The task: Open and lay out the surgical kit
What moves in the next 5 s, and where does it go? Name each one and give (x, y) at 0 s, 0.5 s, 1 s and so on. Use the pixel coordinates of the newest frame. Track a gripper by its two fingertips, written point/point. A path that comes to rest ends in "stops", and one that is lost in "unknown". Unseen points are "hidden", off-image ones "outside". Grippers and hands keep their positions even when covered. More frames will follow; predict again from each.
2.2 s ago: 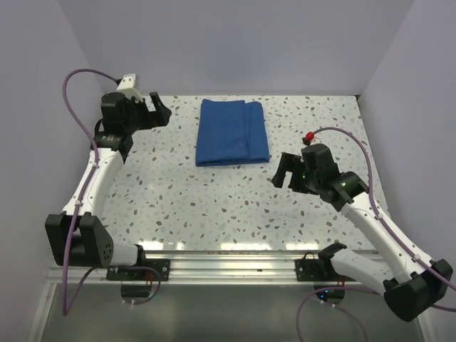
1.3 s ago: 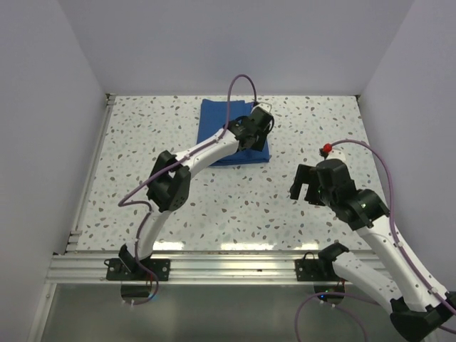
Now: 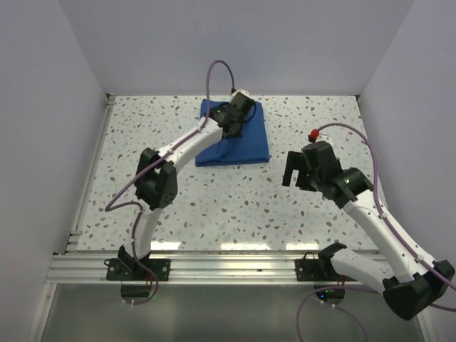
blue surgical drape: (232, 133) (220, 134) (205, 135) (205, 135) (205, 135) (221, 136) (237, 137) stops
robot's left gripper: (229, 131)/(229, 131) (136, 146)/(146, 144) (134, 174)/(156, 167) (134, 179)/(150, 172) (141, 170)/(141, 170) (133, 173)/(133, 173) (123, 178)/(143, 166) (131, 182)/(151, 170) (134, 184)/(155, 174) stops
robot's right gripper: (285, 178)/(311, 182) (255, 143)/(279, 147) (200, 140)/(223, 139) (208, 162)/(220, 159) (219, 155)/(219, 155) (320, 129)/(320, 129) (330, 140)/(352, 148) (298, 119)/(314, 129) (297, 107)/(312, 116) (303, 100)/(317, 108) (309, 110)/(309, 110)

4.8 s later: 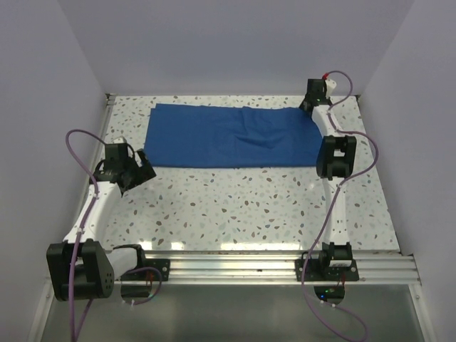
blue surgical drape: (237, 137) (237, 137) (237, 137) (235, 138) (236, 152) (240, 167) (241, 172) (241, 172) (241, 177) (240, 182) (240, 185)
steel instrument tray: hidden hidden hidden (239, 140) (239, 143) (240, 147) stops
robot's left gripper: (131, 185)/(153, 174) (130, 185)/(152, 174) (126, 174)/(149, 162) (129, 170)/(151, 158) (129, 167)/(150, 153) (135, 191)/(154, 173) (152, 203)/(171, 189) (169, 183)/(169, 183) (177, 211)/(177, 211) (176, 225)/(204, 217) (149, 150)/(169, 142)
robot's right gripper: (306, 108)/(313, 112) (308, 111)/(308, 111) (287, 111)/(287, 111) (256, 140)/(256, 140) (303, 213)/(303, 213) (309, 201)/(337, 210) (312, 191)/(341, 200) (309, 190)/(339, 196) (308, 186)/(338, 189) (307, 174)/(335, 180) (305, 151)/(327, 162)

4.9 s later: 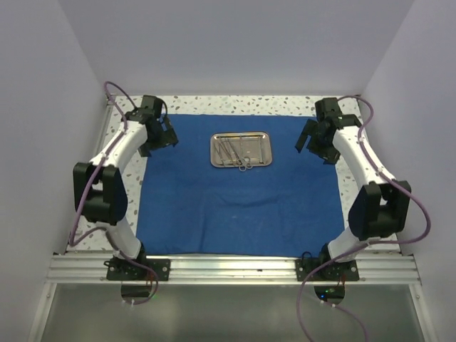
robot's left gripper: (152, 155)/(173, 146) (154, 144)/(172, 138) (164, 133)/(164, 133) (151, 120)/(151, 120) (150, 129)/(160, 124) (162, 121)/(162, 121) (153, 125)/(168, 115) (147, 148)/(165, 138) (146, 156)/(165, 146) stops
robot's right gripper: (301, 152)/(323, 162) (330, 142)/(348, 155) (327, 149)/(328, 150) (323, 138)/(323, 138) (323, 142)/(338, 154) (326, 147)/(343, 159) (272, 137)/(289, 144) (258, 126)/(268, 129) (256, 138)/(264, 139) (258, 145)/(262, 145) (261, 145)/(261, 145)

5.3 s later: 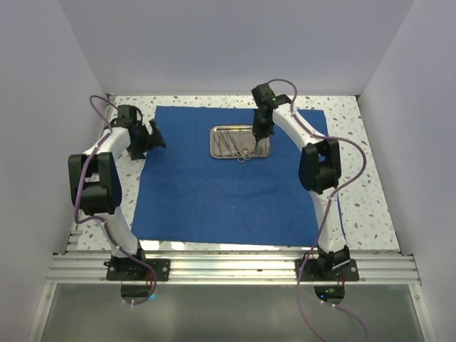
steel scalpel handle: (256, 142) (250, 144) (250, 144) (250, 144) (250, 144) (251, 144) (254, 142) (257, 141) (275, 174) (286, 203) (285, 207)
robot's right gripper: (258, 139)/(258, 139) (275, 163)/(277, 163) (248, 138)/(264, 139) (251, 132)/(265, 133) (255, 141)/(262, 141) (259, 142)/(260, 142) (256, 140)/(256, 140) (257, 132)/(257, 132) (282, 171)/(282, 171) (283, 201)/(288, 202) (265, 144)/(279, 145)

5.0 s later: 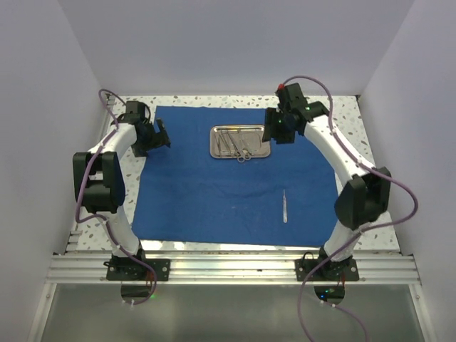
steel scalpel handle: (260, 141) (260, 141) (260, 141) (259, 141) (256, 142) (257, 147) (267, 170) (277, 193) (281, 202) stops
robot's right gripper: (264, 141)/(276, 142) (251, 132)/(259, 133) (254, 133)/(260, 134) (256, 130)/(257, 130) (256, 133)/(256, 133) (256, 127)/(256, 127) (269, 136)/(269, 136) (282, 177)/(283, 177) (263, 149)/(281, 150) (234, 140)/(247, 139) (238, 150)/(245, 149)

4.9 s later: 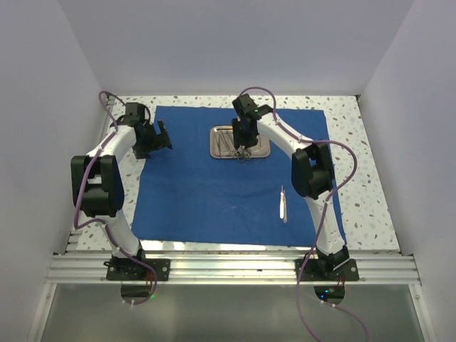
steel scissors: (239, 148) (241, 149) (243, 151) (247, 171) (242, 197) stops
steel tweezers: (219, 145) (219, 145) (219, 145) (219, 145) (219, 145) (219, 145) (219, 145) (219, 145) (216, 144) (194, 161) (178, 199)
robot's left gripper: (151, 156)/(171, 148) (151, 156)/(171, 148) (149, 153)/(170, 145) (157, 125)/(177, 117) (190, 127)/(208, 120) (206, 134)/(219, 132) (211, 141)/(221, 140) (217, 148)/(220, 148) (217, 145)/(217, 145) (196, 160)/(196, 160) (178, 205)/(178, 205)
robot's right gripper: (237, 148)/(245, 147) (241, 153)/(243, 153) (244, 151)/(244, 151) (249, 177)/(249, 177) (236, 199)/(249, 199) (247, 187)/(264, 185) (256, 182)/(273, 181) (258, 179)/(274, 178) (236, 151)/(249, 151) (230, 147)/(240, 147) (236, 145)/(241, 145)

